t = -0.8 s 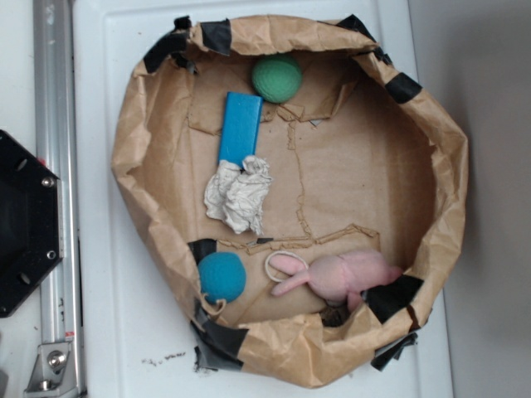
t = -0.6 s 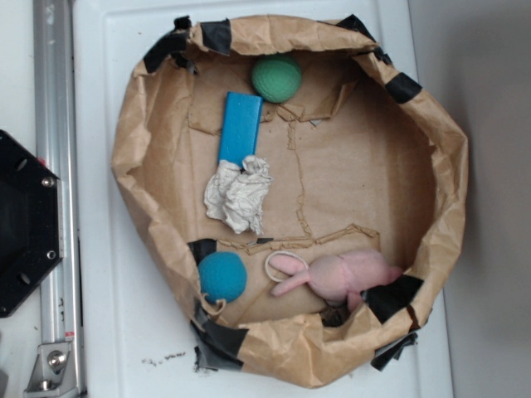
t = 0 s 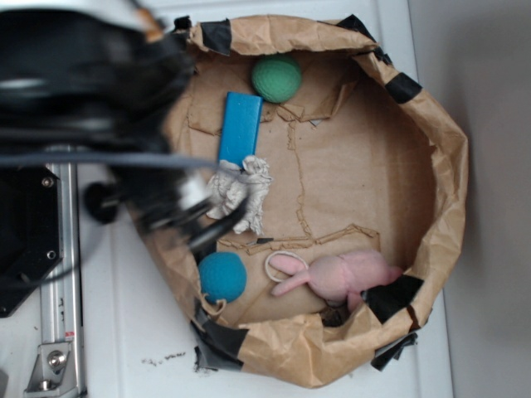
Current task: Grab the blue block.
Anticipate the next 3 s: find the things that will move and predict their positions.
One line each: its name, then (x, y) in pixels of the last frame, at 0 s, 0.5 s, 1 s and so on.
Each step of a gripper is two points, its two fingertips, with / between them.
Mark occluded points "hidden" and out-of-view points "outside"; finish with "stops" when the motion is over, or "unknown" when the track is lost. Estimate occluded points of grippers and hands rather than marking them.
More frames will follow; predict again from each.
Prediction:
blue block: (240, 131) hidden hidden (240, 131) (244, 133) (260, 137) (300, 141)
robot's right gripper: (118, 106)/(167, 213) (205, 139)/(282, 186) (212, 137)/(288, 154) (221, 112)/(289, 138) (225, 109)/(285, 134) (235, 120)/(281, 142) (298, 115)/(340, 164)

